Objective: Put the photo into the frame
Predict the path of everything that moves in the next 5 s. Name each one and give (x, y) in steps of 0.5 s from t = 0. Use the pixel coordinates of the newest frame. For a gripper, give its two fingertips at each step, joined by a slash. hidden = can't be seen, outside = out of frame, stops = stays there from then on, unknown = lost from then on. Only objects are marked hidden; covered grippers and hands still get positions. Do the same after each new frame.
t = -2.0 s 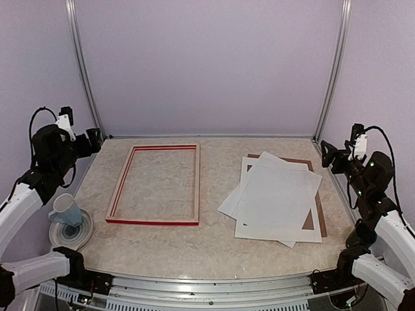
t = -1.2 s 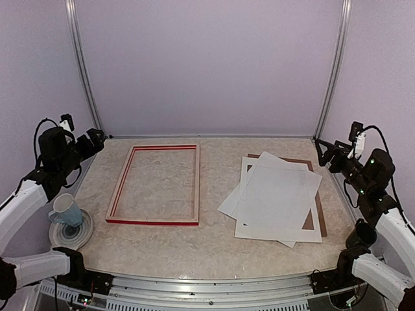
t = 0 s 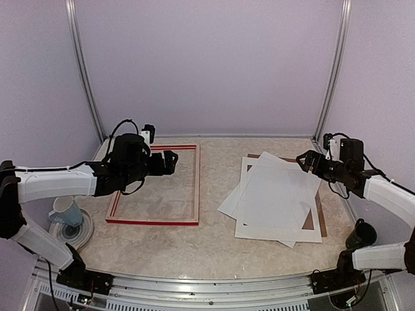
robot's left gripper: (153, 157)/(177, 157) (181, 159)/(202, 163) (209, 169)/(228, 177) (221, 179)/(240, 187) (228, 191)/(247, 199) (230, 196)/(248, 204) (233, 203)/(248, 210) stops
robot's right gripper: (298, 158)/(315, 167) (296, 172)/(314, 181) (301, 176)/(319, 186) (308, 182)/(326, 194) (311, 186)/(328, 199) (311, 188)/(328, 201) (310, 182)/(324, 197) (309, 181)/(322, 196) (311, 172)/(322, 187) (309, 173)/(318, 188) (309, 170)/(314, 185)

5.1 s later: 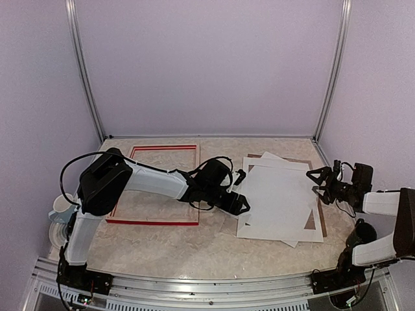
clear acrylic sheet: (270, 198) (269, 199) (268, 199) (269, 199) (270, 197) (275, 187) (279, 177) (284, 165) (289, 151) (289, 146) (284, 145)
robot's left gripper: (235, 204)/(249, 210) (236, 205)/(249, 210) (236, 205)/(250, 210) (236, 204)/(250, 210) (236, 204)/(250, 210) (231, 203)/(249, 210) (226, 176)/(246, 182) (197, 184)/(217, 187) (201, 192)/(221, 195) (194, 190)/(215, 192) (196, 193)/(218, 195)
robot's right gripper: (308, 173)/(313, 188) (306, 179)/(311, 192) (304, 188)/(307, 197) (301, 193)/(303, 198) (302, 196)/(302, 196) (302, 194)/(302, 194) (306, 180)/(306, 180) (313, 158)/(313, 158) (319, 142)/(319, 142) (319, 140)/(319, 140) (316, 139)/(316, 139)

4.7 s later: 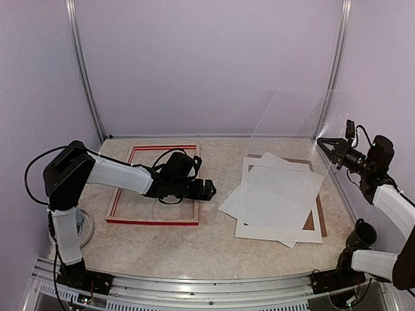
red wooden picture frame: (160, 183) (166, 187) (173, 191) (178, 194) stops
clear acrylic sheet: (289, 146) (281, 144) (272, 143) (261, 142) (261, 137) (253, 141) (234, 147) (214, 156) (198, 166) (183, 176) (177, 182)
robot's left gripper: (194, 190)/(215, 192) (199, 198)/(220, 200) (211, 207)/(232, 209) (218, 211)/(239, 214) (211, 204)/(233, 208) (177, 173)/(199, 173) (146, 171)/(167, 166) (136, 169)/(155, 161) (132, 174)/(150, 165) (128, 174)/(143, 165) (138, 180)/(150, 172)
robot's right gripper: (318, 140)/(318, 140) (314, 135)/(314, 135) (304, 133)/(304, 133) (293, 132)/(293, 132) (295, 125)/(295, 125) (288, 128)/(288, 128) (262, 135)/(262, 135) (233, 146)/(233, 146) (209, 157)/(209, 157) (204, 158)/(204, 159) (195, 165)/(195, 165)

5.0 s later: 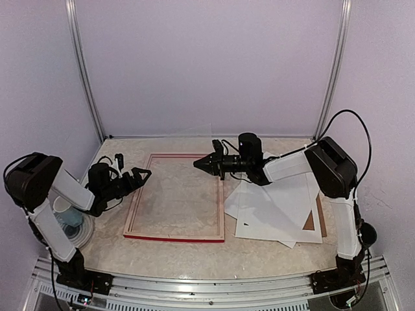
clear acrylic sheet: (176, 182) (176, 185) (176, 187) (178, 188) (179, 189) (179, 188) (178, 188) (178, 190) stops
robot's left gripper: (138, 180)/(150, 172) (134, 185)/(145, 176) stops
robot's right gripper: (194, 165)/(194, 165) (195, 168)/(195, 168) (197, 171)/(197, 171) (201, 175)/(201, 175) (201, 177)/(202, 177) (200, 172)/(200, 172) (196, 167)/(196, 167) (198, 178)/(198, 178) (199, 181)/(199, 181) stops

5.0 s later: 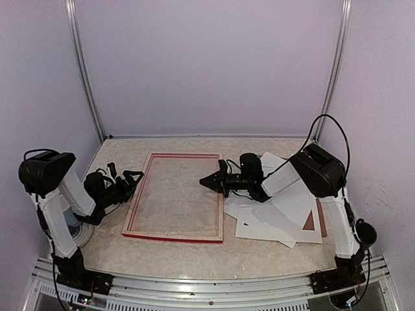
robot's right gripper: (201, 182)/(201, 182) (201, 183)/(201, 183) (200, 183)/(200, 183) (199, 182)/(199, 182) (199, 181)/(199, 182) (199, 180)/(199, 181) (197, 176)/(197, 176) (197, 178)/(198, 178) (199, 182)/(199, 182) (198, 180)/(198, 181) (195, 171)/(195, 172)

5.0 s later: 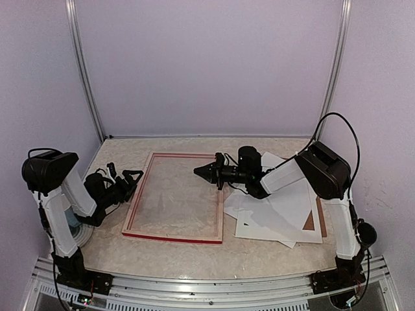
robot's right gripper: (195, 171)/(195, 171) (195, 171)/(195, 171) (197, 179)/(198, 179) (197, 179)/(197, 180) (197, 178)/(198, 183) (196, 180)/(200, 187) (197, 176)/(203, 184) (197, 178)/(205, 187) (199, 180)/(208, 187) (199, 184)/(210, 190) (205, 182)/(217, 186)

